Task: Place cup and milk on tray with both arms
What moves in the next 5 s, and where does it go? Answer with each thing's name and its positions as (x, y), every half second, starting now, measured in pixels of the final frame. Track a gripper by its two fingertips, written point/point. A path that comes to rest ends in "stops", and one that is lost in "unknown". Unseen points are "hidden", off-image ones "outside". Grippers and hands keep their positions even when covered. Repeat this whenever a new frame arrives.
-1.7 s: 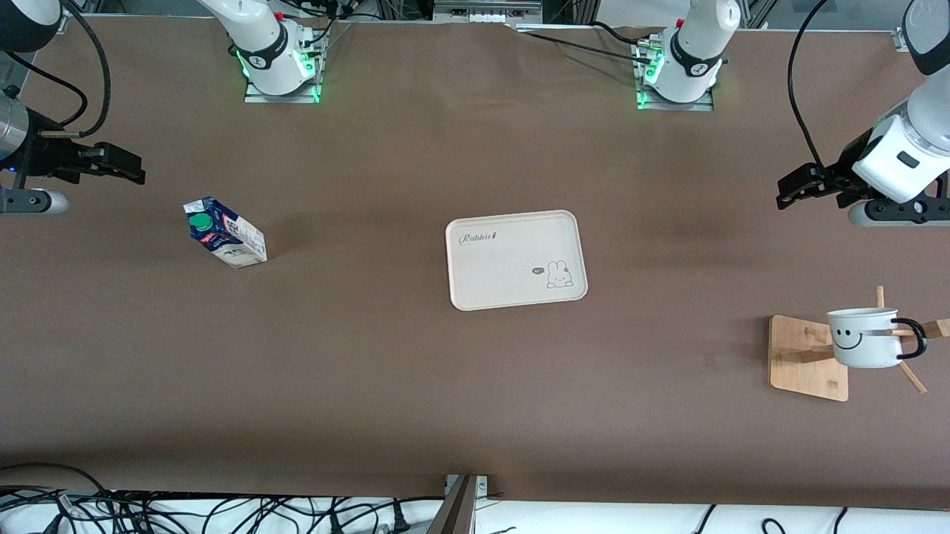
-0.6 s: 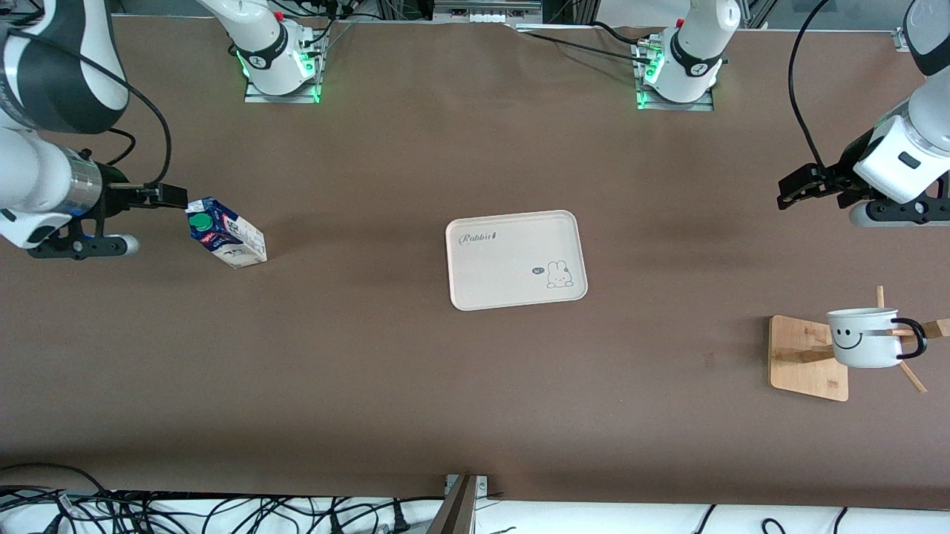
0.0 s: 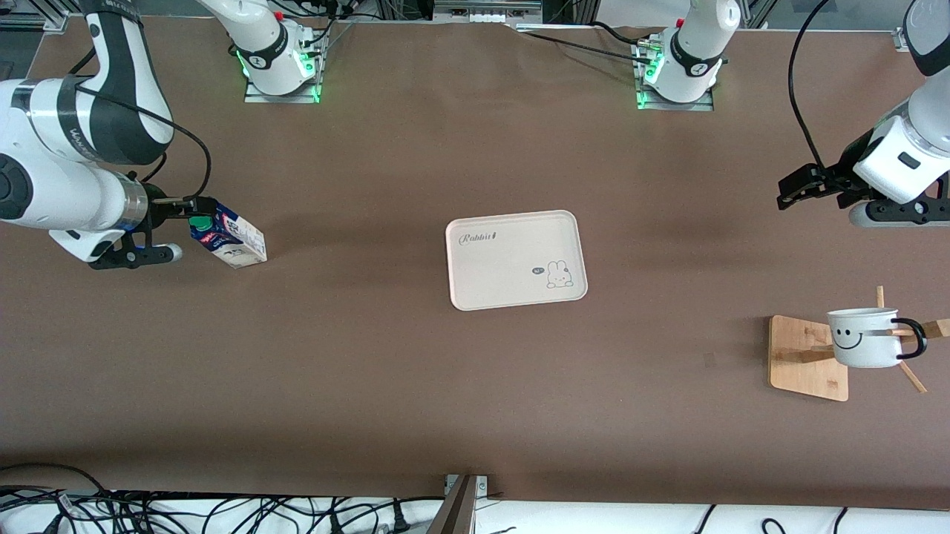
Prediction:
blue and white milk carton: (226, 233) (226, 233) (226, 233) (226, 233) (226, 233) (226, 233) (229, 236) (230, 242) (240, 243) (293, 230) (366, 218)
robot's left gripper: (781, 204)/(836, 204) (781, 205)/(836, 204) (781, 205)/(836, 204) (781, 205)/(836, 204) (791, 224)/(848, 222) (793, 275)/(847, 273) (792, 295)/(843, 292) (801, 315)/(852, 313) (804, 320)/(856, 317) (820, 325)/(849, 323) (832, 326)/(835, 326)
robot's right gripper: (163, 216)/(210, 211) (173, 217)/(218, 210) (174, 220)/(219, 210) (177, 225)/(220, 215) (180, 228)/(222, 218) (182, 228)/(223, 218) (195, 226)/(222, 220) (201, 229)/(225, 224) (200, 229)/(227, 223) (261, 207)/(290, 203) (342, 193)/(371, 189)

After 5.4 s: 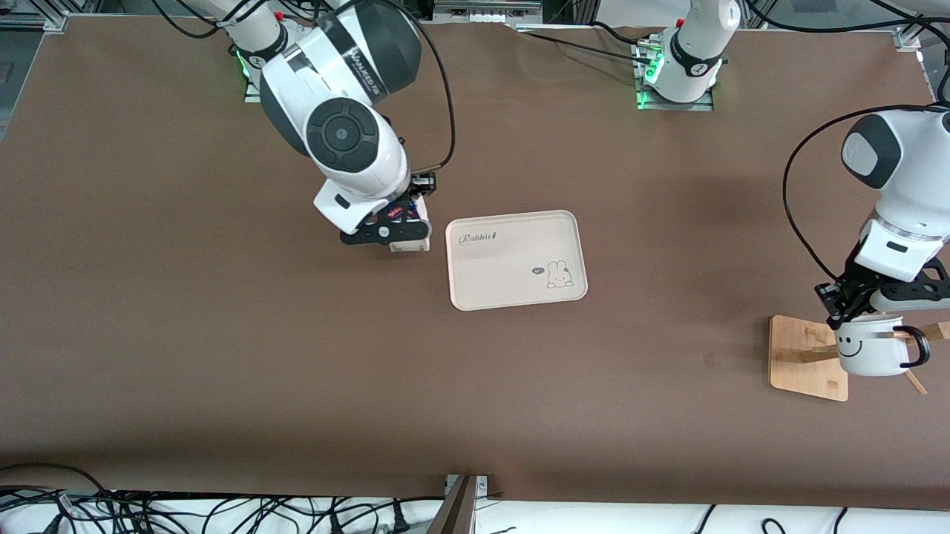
blue and white milk carton: (407, 215) (450, 227) (461, 231) (473, 234) stops
white smiley mug: (874, 346) (873, 343) (863, 336) (853, 328) (793, 314) (715, 294) (648, 284) (600, 263) (569, 247) (563, 238) (560, 237)
robot's left gripper: (832, 326)/(836, 326) (833, 321)/(837, 321) (827, 308)/(831, 308) (817, 301)/(820, 301) (764, 284)/(768, 284) (695, 260)/(699, 261) (635, 250)/(638, 251) (591, 229)/(594, 230) (565, 215)/(568, 216) (553, 208)/(556, 209) (543, 207)/(556, 210)
robot's right gripper: (384, 196)/(412, 195) (439, 207)/(466, 208) (464, 215)/(489, 216) (459, 217)/(483, 216) (453, 220)/(477, 219) (456, 220)/(481, 219) (442, 225)/(485, 225) (440, 223)/(486, 224) (417, 219)/(465, 222) (322, 206)/(375, 217) (182, 204)/(227, 228)

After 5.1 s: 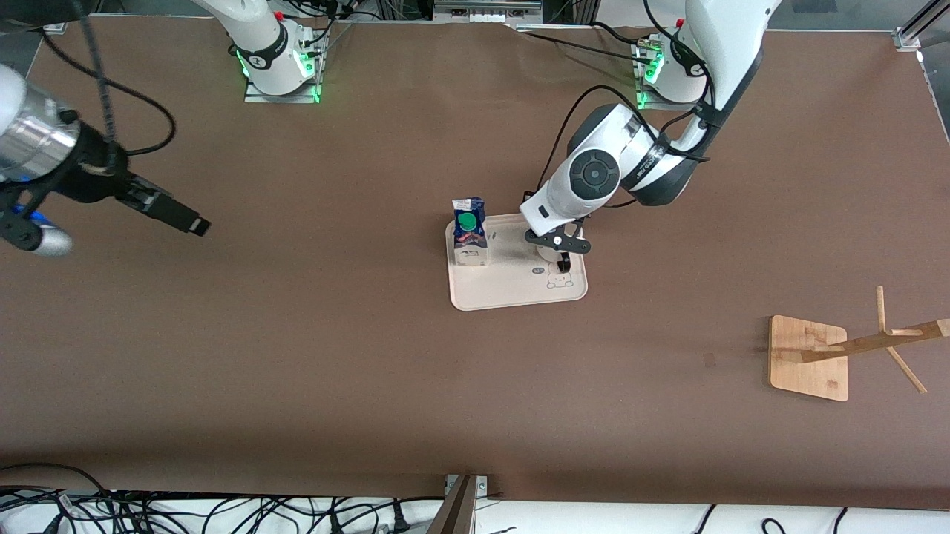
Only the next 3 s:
robot's left gripper: (541, 208)/(557, 211) (546, 223)/(587, 229) (663, 238)/(712, 239) (764, 212)/(819, 211) (768, 208)/(822, 206) (780, 210)/(835, 208) (782, 207)/(838, 205)
robot's right gripper: (164, 203)/(209, 229) (63, 198)/(123, 213) (63, 188)/(123, 198) (75, 183)/(134, 192) (57, 168)/(115, 180) stops

